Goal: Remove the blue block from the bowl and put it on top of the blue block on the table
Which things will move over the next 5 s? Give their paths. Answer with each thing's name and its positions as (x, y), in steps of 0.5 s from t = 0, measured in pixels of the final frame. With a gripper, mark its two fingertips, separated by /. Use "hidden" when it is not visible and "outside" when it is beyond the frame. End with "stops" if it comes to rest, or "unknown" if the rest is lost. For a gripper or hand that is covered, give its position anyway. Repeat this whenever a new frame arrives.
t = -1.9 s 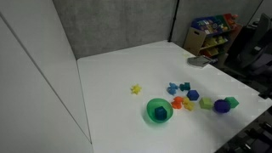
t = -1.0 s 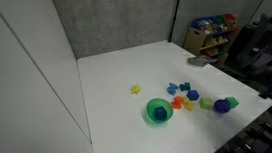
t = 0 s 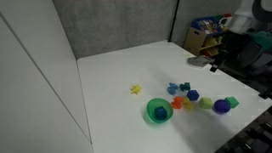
gripper: (218, 66)/(213, 72) (195, 80)/(190, 87) (179, 88)/(172, 95) (172, 95)/(162, 101) (170, 104)/(160, 110) (171, 104)/(161, 111) (171, 107)/(161, 113) (170, 108)/(160, 114) (169, 110)/(158, 115) (169, 110)/(157, 114) (166, 111)/(155, 115)

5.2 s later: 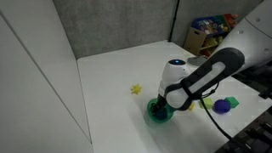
dark blue block: (161, 113) (159, 114) (156, 110) (158, 101) (169, 94) (181, 89) (192, 89) (198, 89) stops
gripper: (165, 111)/(154, 115) (162, 112)/(155, 115) (159, 108)/(152, 111) (161, 99)/(153, 102) (172, 90)/(165, 92) (184, 88)/(177, 89) (196, 88)/(188, 89) (201, 88)/(194, 89) stops

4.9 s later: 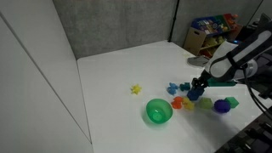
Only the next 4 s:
gripper: (201, 90)/(194, 90) (201, 90)/(193, 90) (201, 87)/(189, 87) (196, 83)/(184, 84) (199, 83)/(187, 86) (210, 87)/(199, 90) (231, 83)/(219, 89) (245, 72)/(231, 79) (249, 66)/(236, 74)

